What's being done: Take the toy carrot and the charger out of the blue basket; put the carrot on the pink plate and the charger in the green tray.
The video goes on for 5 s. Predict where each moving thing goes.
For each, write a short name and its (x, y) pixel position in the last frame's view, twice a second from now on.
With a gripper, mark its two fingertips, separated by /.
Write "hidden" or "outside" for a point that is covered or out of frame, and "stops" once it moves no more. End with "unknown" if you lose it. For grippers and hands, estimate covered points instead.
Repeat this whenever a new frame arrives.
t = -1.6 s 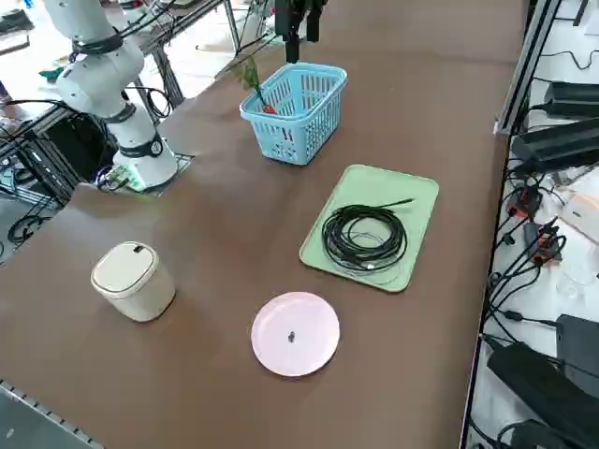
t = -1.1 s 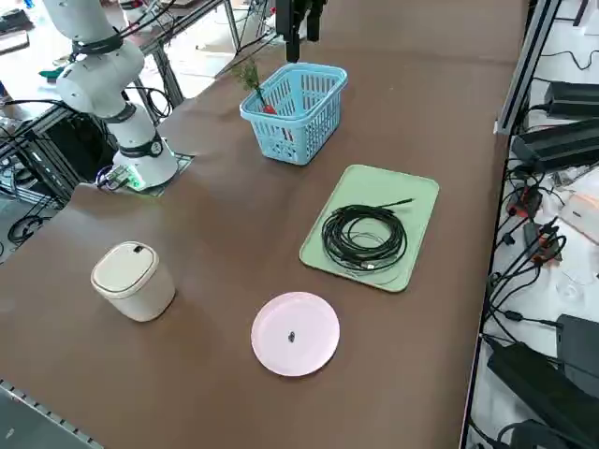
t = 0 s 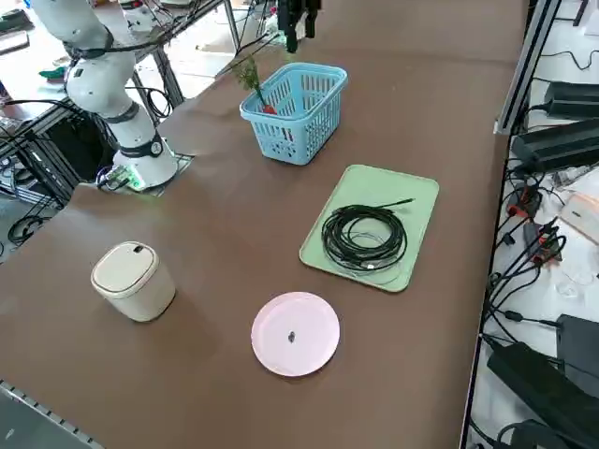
gripper: (292, 52)/(310, 38) (278, 77)/(295, 65) (274, 99)/(291, 86) (275, 107)/(290, 94) (274, 110)/(289, 97) (272, 114)/(288, 101) (271, 119)/(287, 106) (269, 122)/(285, 109) (267, 125)/(283, 112) (270, 126)/(280, 118) (271, 126)/(278, 120)

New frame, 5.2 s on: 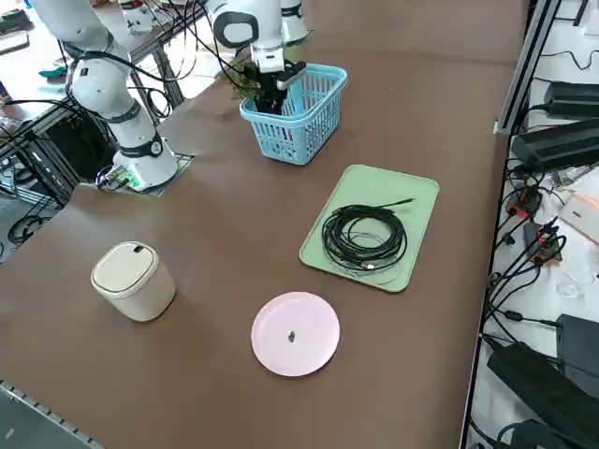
toy carrot with green leaves: (262, 104) (266, 83) (271, 62) (275, 41) (266, 70) (258, 99) (251, 158) (245, 227) (239, 296) (243, 302) (248, 308)
gripper: (271, 125)/(278, 120) (271, 117)/(278, 112) (273, 94)/(281, 90) (278, 65)/(287, 61) (279, 69)/(288, 64) (265, 121)/(274, 113) (256, 210)/(263, 197) (258, 272)/(262, 256) (269, 316)/(271, 300) (274, 324)/(276, 307) (276, 326)/(278, 310)

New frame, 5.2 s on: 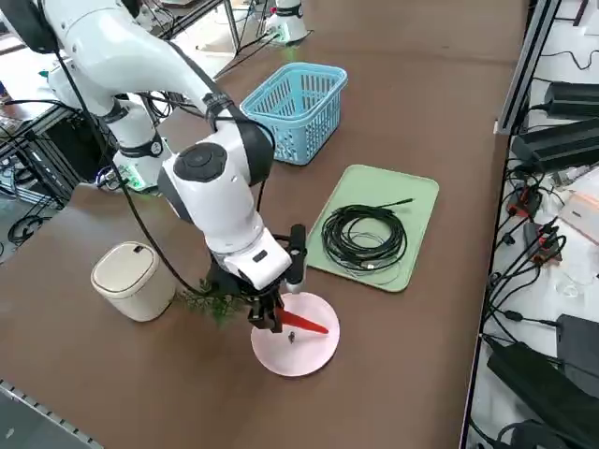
toy carrot with green leaves: (250, 311) (256, 320) (253, 332) (248, 345) stops
gripper: (277, 328)/(279, 311) (277, 331)/(279, 309) (275, 336)/(279, 301) (279, 320)/(284, 280) (279, 219)/(286, 182) (278, 109)/(292, 83) (285, 63)/(301, 46) (283, 73)/(299, 59) (289, 89)/(306, 75) (296, 109)/(312, 94) (298, 119)/(314, 104)

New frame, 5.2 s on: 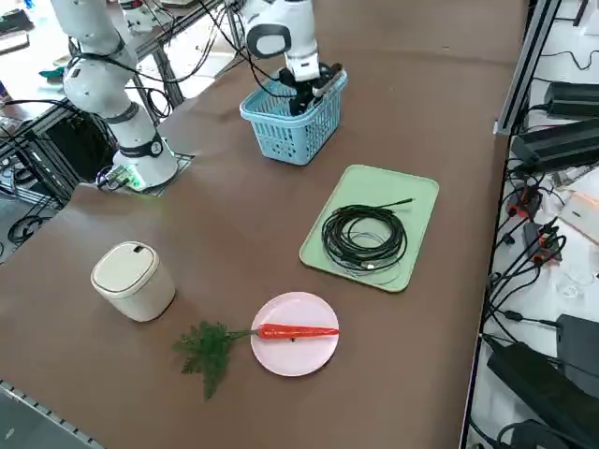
charger with white cable: hidden hidden hidden hidden hidden hidden hidden (276, 76) (294, 86) (312, 96) (331, 113)
gripper: (304, 128)/(319, 113) (305, 136)/(321, 121) (307, 139)/(320, 126) (312, 137)/(317, 132) (315, 132)/(315, 131) (311, 119)/(311, 118) (295, 96)/(296, 95) (283, 67)/(284, 67) (291, 40)/(292, 40) (310, 68)/(311, 67) (341, 106)/(342, 105)

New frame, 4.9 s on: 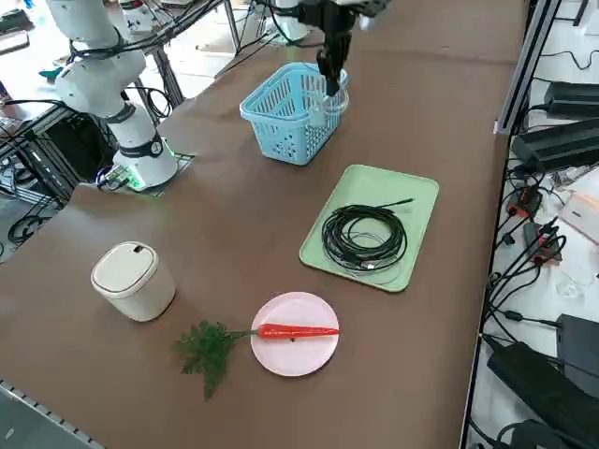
charger with white cable: (326, 104) (347, 141) (355, 150) (363, 160) (368, 169) (366, 177) (366, 190) (366, 203) (364, 210) (363, 216) (362, 218)
gripper: (333, 95)/(334, 94) (356, 129)/(356, 129) (367, 145)/(367, 144) (375, 155)/(376, 154) (376, 162)/(376, 161) (375, 168)/(375, 166) (371, 184)/(374, 175) (370, 190)/(377, 166) (373, 186)/(380, 162) (372, 152)/(380, 129) (323, 83)/(336, 64)

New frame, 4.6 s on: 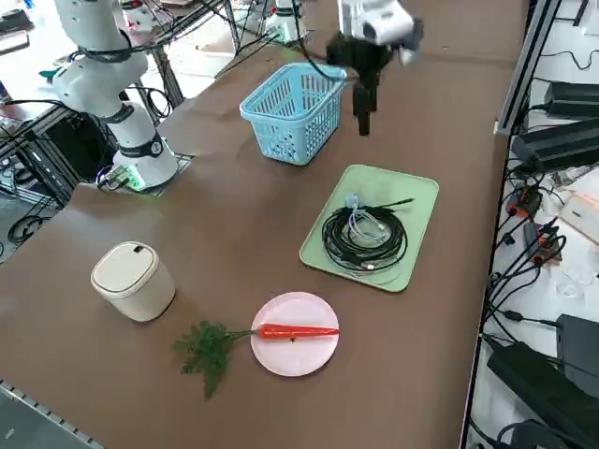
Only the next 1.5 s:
gripper: (364, 135)/(372, 112) (311, 68)/(326, 50) (294, 53)/(314, 36) (297, 61)/(316, 42)

